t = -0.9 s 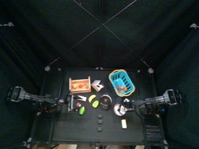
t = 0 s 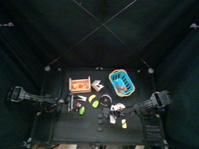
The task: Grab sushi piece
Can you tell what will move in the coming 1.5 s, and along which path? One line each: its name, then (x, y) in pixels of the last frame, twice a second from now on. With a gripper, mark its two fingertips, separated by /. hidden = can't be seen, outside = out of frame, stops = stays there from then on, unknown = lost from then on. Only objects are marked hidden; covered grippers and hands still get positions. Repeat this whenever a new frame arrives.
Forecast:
robot's right gripper: (106, 120)/(106, 113) (103, 120)/(103, 113) (101, 120)/(101, 113) (99, 119)/(100, 113)

